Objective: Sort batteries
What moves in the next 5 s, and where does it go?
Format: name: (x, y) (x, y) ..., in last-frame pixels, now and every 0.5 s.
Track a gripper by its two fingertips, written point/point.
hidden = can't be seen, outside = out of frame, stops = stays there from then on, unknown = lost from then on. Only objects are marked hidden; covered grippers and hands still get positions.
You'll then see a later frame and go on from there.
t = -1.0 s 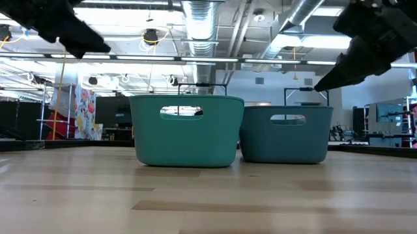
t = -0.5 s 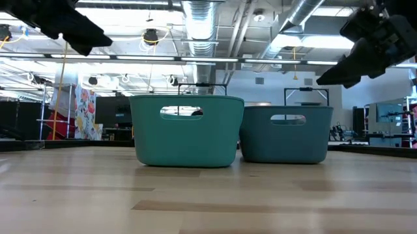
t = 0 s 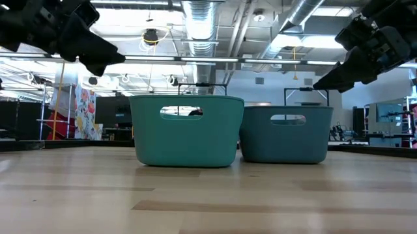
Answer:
robot's left gripper: (125, 57)/(118, 50) (111, 53)/(104, 45) (108, 53)/(101, 46) (109, 54)/(103, 47) (109, 54)/(103, 47) (109, 58)/(102, 51) (109, 61)/(102, 54) (108, 65)/(102, 59) stops
robot's right gripper: (318, 84)/(313, 88) (323, 86)/(318, 91) (325, 82)/(321, 89) (332, 62)/(326, 70) (335, 66)/(328, 73) (334, 97)/(327, 102) (334, 101)/(328, 107) stops

